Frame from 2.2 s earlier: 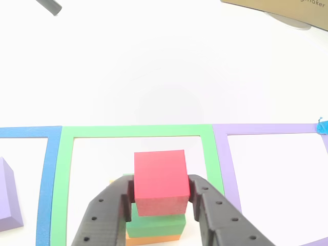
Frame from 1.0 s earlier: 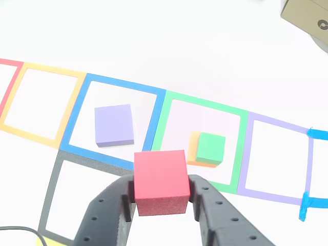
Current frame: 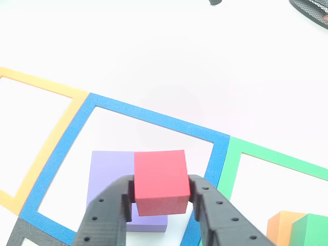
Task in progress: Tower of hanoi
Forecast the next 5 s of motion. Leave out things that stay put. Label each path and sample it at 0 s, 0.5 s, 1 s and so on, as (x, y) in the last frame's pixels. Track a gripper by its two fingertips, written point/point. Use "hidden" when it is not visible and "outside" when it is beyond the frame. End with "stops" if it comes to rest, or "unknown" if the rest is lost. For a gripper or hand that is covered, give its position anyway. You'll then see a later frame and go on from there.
small red cube: (161, 182) (161, 182) (158, 182) (139, 179) (120, 176) (92, 171) (59, 166) (25, 160) hidden hidden hidden
green block: (317, 238) hidden hidden hidden (273, 223) (243, 209) (194, 185) (144, 162) (122, 167) (117, 192) (118, 205)
orange block: (294, 237) (310, 240) (318, 240) (293, 232) (268, 225) (230, 209) (185, 188) (139, 167) (118, 175) (113, 201) (114, 215)
black robot gripper: (129, 176)/(193, 175) (129, 176)/(193, 175) (131, 176)/(193, 175) (141, 176)/(192, 175) (150, 177)/(192, 175) (142, 177)/(192, 175) (122, 177)/(192, 175) (102, 176)/(192, 175) (82, 178)/(192, 175) (62, 180)/(192, 175) (55, 181)/(192, 175)

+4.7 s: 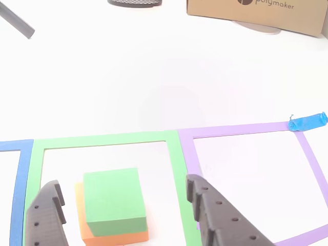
small red cube: hidden hidden hidden hidden hidden hidden hidden hidden (13, 151) (16, 135) hidden
green block: (115, 202) (121, 207) (127, 213) (135, 203) (144, 193) (153, 183) stops
orange block: (111, 212) (117, 218) (122, 223) (126, 215) (129, 208) (133, 200) (121, 198) (97, 177) (105, 140) (90, 131) (15, 179)
black robot gripper: (54, 181)/(192, 175) (56, 181)/(192, 175) (57, 180)/(192, 175) (74, 179)/(192, 175) (91, 177)/(193, 175) (108, 176)/(194, 175) stops

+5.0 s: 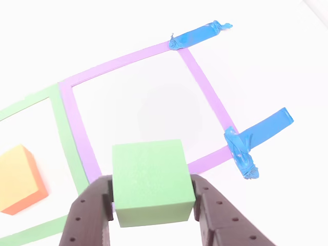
small red cube: hidden hidden hidden hidden hidden hidden (62, 116) (136, 88) (143, 92) (133, 134) (139, 162)
green block: (153, 183) (153, 183) (153, 183) (145, 183) (158, 184) (199, 147) (259, 126) (295, 144) (307, 142) hidden hidden
orange block: (15, 179) (3, 215) (0, 242) hidden hidden (70, 185) (168, 129) (225, 125) (247, 139) (271, 191) (292, 225)
black robot gripper: (108, 176)/(194, 175) (108, 176)/(194, 175) (108, 176)/(194, 175) (85, 177)/(192, 175) (117, 177)/(192, 175) (152, 177)/(192, 175) (154, 177)/(192, 175) (155, 177)/(192, 175) (128, 177)/(192, 175) (71, 178)/(192, 175) (61, 180)/(192, 175)

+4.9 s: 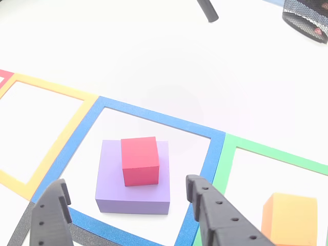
small red cube: (140, 161) (137, 163) (139, 177) (140, 191) (151, 195) (162, 195) stops
green block: hidden hidden hidden hidden hidden hidden hidden (326, 228) (260, 168) (210, 125) (183, 137)
orange block: (290, 223) (303, 231) (312, 236) (321, 242) (325, 244) (326, 244) hidden (252, 214) (187, 166) (125, 142) (69, 177)
black robot gripper: (61, 180)/(192, 175) (61, 180)/(192, 175) (61, 180)/(192, 175) (61, 180)/(192, 175) (89, 178)/(192, 175) (129, 176)/(193, 175) stops

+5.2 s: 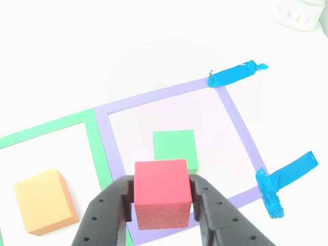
small red cube: (162, 195) (162, 195) (162, 195) (162, 194) (162, 194) (169, 186) (184, 165) (223, 109) (237, 105) (266, 114) (286, 157)
green block: (175, 153) (166, 198) (163, 209) (161, 214) (159, 213) (164, 201) (180, 173) (218, 114) (232, 110) (258, 122) (274, 171)
orange block: (47, 202) (17, 234) (5, 239) (2, 241) (1, 242) (19, 233) (66, 207) (128, 130) (148, 119) (156, 130) (142, 190)
black robot gripper: (129, 176)/(193, 175) (129, 176)/(193, 175) (129, 176)/(193, 175) (121, 176)/(193, 175) (108, 176)/(192, 175) (114, 177)/(192, 175) (146, 177)/(192, 175) (152, 178)/(192, 175) (135, 177)/(192, 175) (57, 180)/(192, 175) (27, 187)/(192, 175)

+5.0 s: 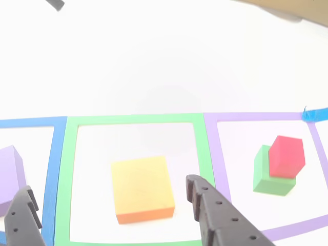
small red cube: (286, 157) (286, 151) (297, 141) (318, 140) (326, 140) (327, 143) (327, 147) (310, 184) (292, 185) hidden hidden
green block: (274, 171) (273, 169) (282, 163) (304, 164) (317, 163) (322, 164) (324, 165) (296, 193) (280, 190) hidden hidden
orange block: (142, 190) (122, 193) (107, 193) (116, 195) (129, 193) (138, 190) (143, 187) stops
black robot gripper: (27, 187)/(192, 175) (27, 187)/(192, 175) (27, 187)/(192, 175) (28, 186)/(192, 175) (53, 182)/(192, 175) (80, 178)/(192, 175) (88, 177)/(194, 175) stops

